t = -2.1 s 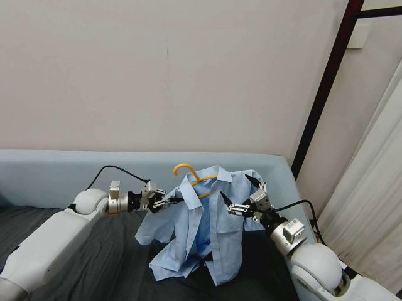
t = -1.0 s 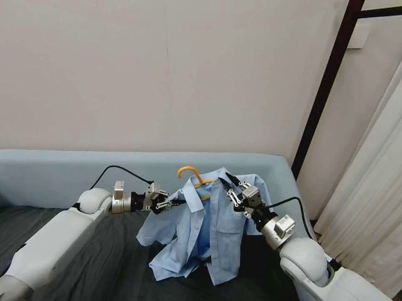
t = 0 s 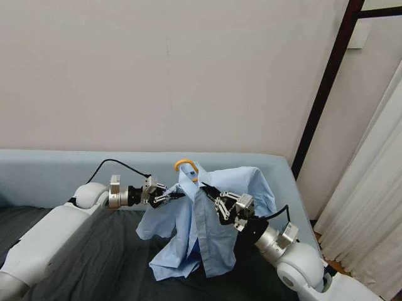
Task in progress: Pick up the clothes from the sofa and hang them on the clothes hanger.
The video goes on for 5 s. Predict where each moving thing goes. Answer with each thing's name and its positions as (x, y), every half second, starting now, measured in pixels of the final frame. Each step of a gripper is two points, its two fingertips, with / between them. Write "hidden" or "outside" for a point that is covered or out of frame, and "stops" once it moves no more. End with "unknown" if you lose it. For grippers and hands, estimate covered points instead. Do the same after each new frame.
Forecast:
light blue shirt: (205, 218) (203, 217) (205, 227) (206, 235) (208, 239) (209, 243) (209, 242) (208, 240) (203, 237) (205, 221) (236, 193)
orange clothes hanger: (199, 183) (193, 181) (194, 191) (195, 200) (200, 205) (205, 210) (205, 208) (204, 205) (201, 200) (208, 177) (248, 133)
robot's left gripper: (183, 193)/(184, 194) (180, 190)/(180, 191) (178, 195)/(178, 196) (178, 207)/(178, 208) (181, 214)/(181, 214) (185, 215)/(185, 215) (187, 216)/(187, 217) (186, 206)/(184, 216) (151, 179)/(146, 201) (135, 196)/(130, 218) (120, 172)/(125, 191)
robot's right gripper: (204, 185)/(203, 185) (199, 199)/(194, 205) (237, 168)/(223, 184) (245, 192)/(231, 215) (249, 205)/(239, 224) (248, 216)/(245, 224) (248, 225)/(248, 226) (247, 222)/(247, 223) (243, 219)/(243, 221) (245, 210)/(244, 212) (268, 171)/(267, 172)

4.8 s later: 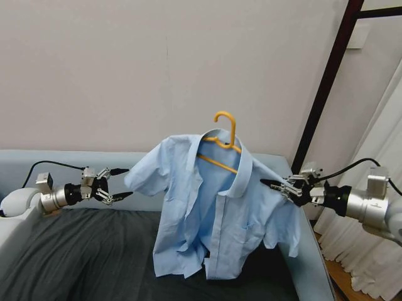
light blue shirt: (215, 202) (267, 180) (320, 158) (358, 147) (364, 145) (356, 134) (348, 123) (343, 114) (342, 109) (345, 113) (347, 113)
orange clothes hanger: (222, 149) (287, 110) (352, 72) (394, 55) (396, 63) (385, 57) (373, 51) (369, 43) (373, 33) (374, 35) (376, 35)
robot's left gripper: (129, 172)/(132, 191) (125, 178)/(130, 197) (135, 183)/(139, 202) (137, 182)/(142, 202) (137, 183)/(141, 203) (140, 184)/(145, 205) (137, 184)/(142, 203) (134, 185)/(138, 204) stops
robot's right gripper: (264, 180)/(263, 181) (289, 152)/(288, 153) (377, 109)/(375, 109) outside outside outside (381, 105)/(379, 105) (371, 74)/(370, 74) (377, 67)/(375, 67) (376, 69)/(375, 69) (381, 68)/(380, 67)

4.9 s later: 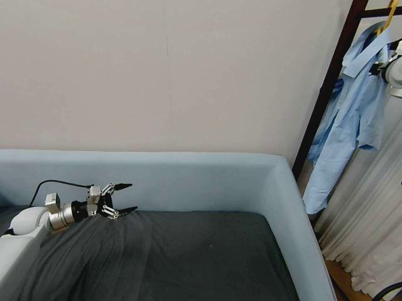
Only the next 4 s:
light blue shirt: (347, 113) (346, 112) (347, 111) (344, 113) (341, 119) (337, 124) stops
orange clothes hanger: (376, 35) (377, 34) (382, 29) (379, 33) (375, 39) (371, 46) (370, 49) stops
robot's left gripper: (131, 186)/(136, 206) (132, 186)/(137, 205) (129, 186)/(134, 206) (129, 187)/(134, 207) (129, 187)/(133, 207) (132, 187)/(137, 207) (147, 170)/(161, 183) (155, 195)/(175, 198) (127, 240)/(155, 234)
robot's right gripper: (381, 68)/(379, 68) (377, 69)/(376, 68) (376, 62)/(374, 62) (373, 71)/(371, 71) (368, 78)/(366, 78) (371, 76)/(353, 74) (321, 100)/(292, 105) (282, 158)/(260, 162) (302, 200)/(275, 207)

